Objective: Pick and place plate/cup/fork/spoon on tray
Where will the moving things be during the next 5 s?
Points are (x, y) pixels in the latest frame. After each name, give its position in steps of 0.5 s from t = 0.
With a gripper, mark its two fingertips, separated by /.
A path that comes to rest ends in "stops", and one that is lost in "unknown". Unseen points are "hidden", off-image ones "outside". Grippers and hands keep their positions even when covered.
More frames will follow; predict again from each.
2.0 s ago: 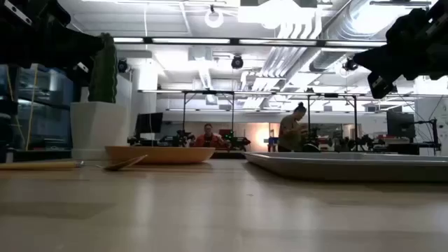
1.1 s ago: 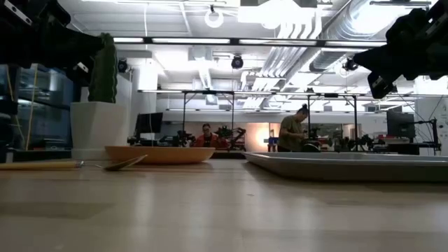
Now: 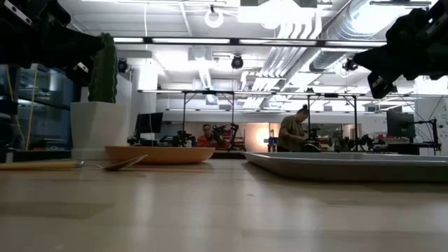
robot's right gripper: (353, 61)/(353, 61) (353, 61)/(353, 61) (353, 61)/(353, 61) (353, 61)/(353, 61) (353, 61)/(353, 61) (353, 61)/(353, 61) (353, 36)/(353, 36) outside outside (331, 106)/(331, 106) (326, 141)/(328, 142)

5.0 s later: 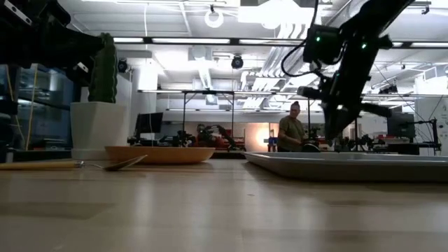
grey metal tray: (358, 166) (358, 166) (352, 166) (347, 171) (344, 173) (344, 173) (341, 172) (334, 171) (328, 170) (323, 167) (323, 167)
orange plate: (160, 155) (160, 155) (160, 155) (139, 154) (124, 155) (120, 155) (117, 155) (113, 155) (109, 155) stops
robot's right gripper: (326, 141)/(328, 142) (313, 156)/(331, 159) (310, 172)/(323, 172) (308, 174)/(310, 173) (304, 141)/(309, 141) (360, 137)/(376, 138) (429, 129)/(431, 130) outside (427, 177)/(427, 177) (408, 160)/(408, 160) (270, 120)/(270, 120)

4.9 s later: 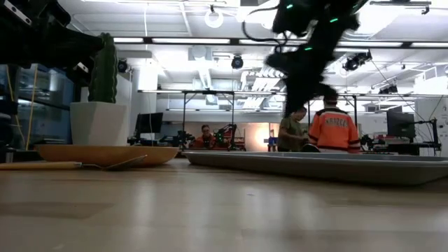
grey metal tray: (323, 167) (323, 168) (319, 169) (316, 171) (312, 172) (311, 172) (311, 172) (310, 171) (310, 168) (303, 164) (301, 164)
orange plate: (106, 155) (104, 155) (85, 155) (69, 155) stops
spoon with wooden handle: (70, 165) (70, 165) (69, 165) (67, 165) (58, 166) stops
robot's right gripper: (282, 118)/(282, 118) (254, 149)/(254, 149) (249, 162)/(249, 162) (222, 163)/(222, 163) (275, 112)/(275, 112) outside outside outside (405, 169)/(405, 169) (358, 163)/(358, 163) (335, 152)/(335, 152)

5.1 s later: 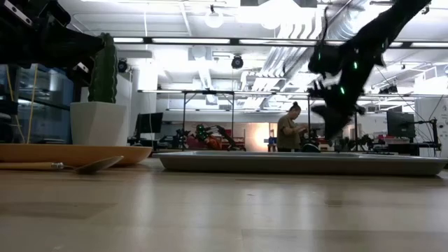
robot's left gripper: (105, 44)/(105, 44) (105, 44)/(105, 44) (105, 22)/(105, 22) (111, 8)/(111, 8) (149, 5)/outside (148, 27)/(149, 9) (155, 11)/outside (142, 47)/(147, 31) (117, 117)/(126, 111) (111, 144)/(123, 138) (115, 162)/(126, 162)
robot's right gripper: (324, 138)/(324, 138) outside outside outside outside outside outside outside outside stops

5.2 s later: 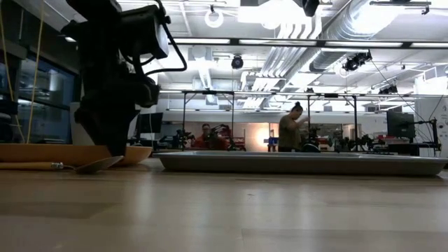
orange plate: (69, 155) (72, 154) (74, 153) (109, 128) (142, 76) (169, 29) (214, 55) (265, 125) (286, 146) (286, 151) (285, 154)
robot's left gripper: (116, 162)/(126, 161) (121, 161)/(123, 161) (119, 158)/(120, 158) (138, 108)/(139, 108) (166, 47)/(166, 47) outside (213, 46)/(213, 46) (263, 126)/(263, 126) (281, 149)/(281, 149) (281, 159)/(281, 159) (279, 158)/(280, 161)

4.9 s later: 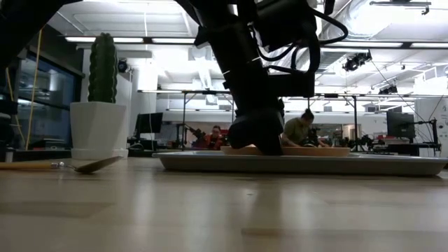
robot's left gripper: (280, 158)/(280, 161) (279, 157)/(280, 164) (279, 152)/(280, 163) (271, 84)/(273, 86) outside outside outside outside (136, 28)/(121, 3) (89, 111)/(63, 105) (80, 166)/(51, 170)

